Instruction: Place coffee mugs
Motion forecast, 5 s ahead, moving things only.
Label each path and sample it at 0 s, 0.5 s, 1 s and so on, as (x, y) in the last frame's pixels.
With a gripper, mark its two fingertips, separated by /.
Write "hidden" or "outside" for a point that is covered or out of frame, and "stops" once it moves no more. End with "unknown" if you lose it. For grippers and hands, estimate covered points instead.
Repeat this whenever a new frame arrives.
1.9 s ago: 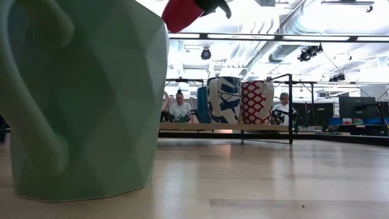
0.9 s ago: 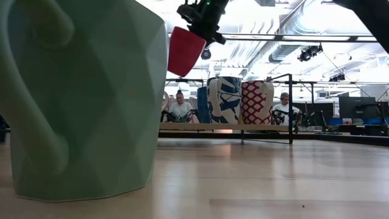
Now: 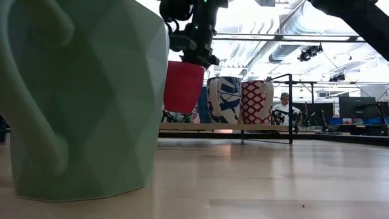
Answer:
red mug: (183, 86) (183, 93) (185, 96) (185, 97) (185, 98) (184, 99) stops
robot's right gripper: (190, 87)/(190, 87) (190, 93)/(190, 93) (192, 95)/(192, 95) (189, 94)/(189, 94) (190, 97)/(190, 97) (191, 100)/(191, 100) (190, 98)/(194, 98) (191, 76)/(195, 77) (185, 68)/(189, 70) (191, 85)/(194, 86) (188, 86)/(191, 88)

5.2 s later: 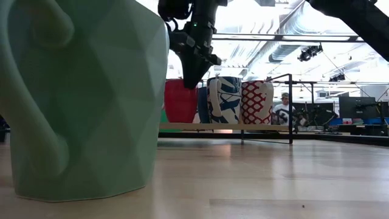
robot's right gripper: (188, 87)/(192, 88) (188, 87)/(193, 88) (185, 52)/(188, 57) (237, 23)/(234, 31) outside outside outside/(355, 1) outside/(337, 5) outside/(328, 13) outside/(328, 12) outside/(329, 10)

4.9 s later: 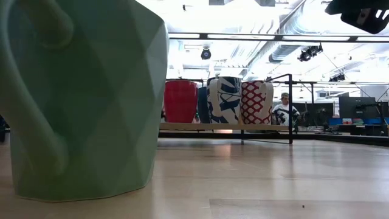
gray mug: hidden hidden hidden hidden (167, 12) (168, 51) (153, 84) hidden hidden hidden hidden
robot's left gripper: outside outside outside outside outside (176, 46)/(176, 46) (155, 71)/(155, 71) (142, 83)/(142, 83) (142, 82)/(142, 82) (142, 75)/(141, 75) (130, 15)/(130, 12)
robot's right gripper: outside/(329, 11) outside/(329, 11) outside/(328, 11) outside/(327, 11) outside/(321, 12) outside/(322, 10) outside/(325, 10) outside/(326, 10) outside/(328, 7) (342, 7)/(337, 22) outside

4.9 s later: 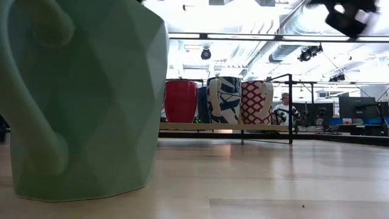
green faceted mug: (82, 95) (82, 95) (82, 95) (82, 95) (89, 93) (127, 85) (159, 79) (185, 77) (185, 89) (184, 97) (184, 97)
robot's left gripper: (140, 36)/(141, 35) outside outside outside outside outside outside outside outside outside outside
robot's right gripper: outside/(313, 16) (194, 18)/(195, 28) (139, 4)/(143, 17) (130, 43)/(135, 53) (126, 74)/(133, 82) (151, 101)/(154, 104) (171, 64)/(171, 64) (188, 71)/(188, 71) (190, 79)/(190, 79) (188, 89)/(188, 89) (185, 91)/(187, 91)

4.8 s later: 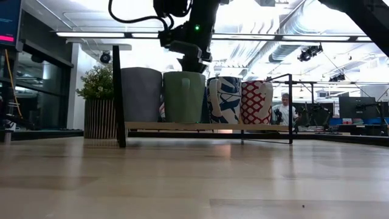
robot's right gripper: (187, 91)/(188, 91) (186, 90)/(188, 89) (187, 37)/(189, 40) outside outside (326, 18)/(317, 26) (326, 31)/(319, 37) (310, 49)/(305, 55) stops

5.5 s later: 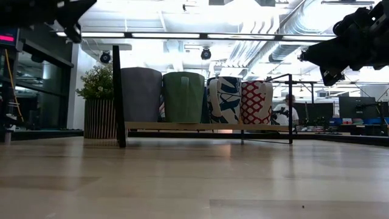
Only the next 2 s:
robot's left gripper: outside (99, 21)/(95, 14) (100, 36)/(96, 31) stops

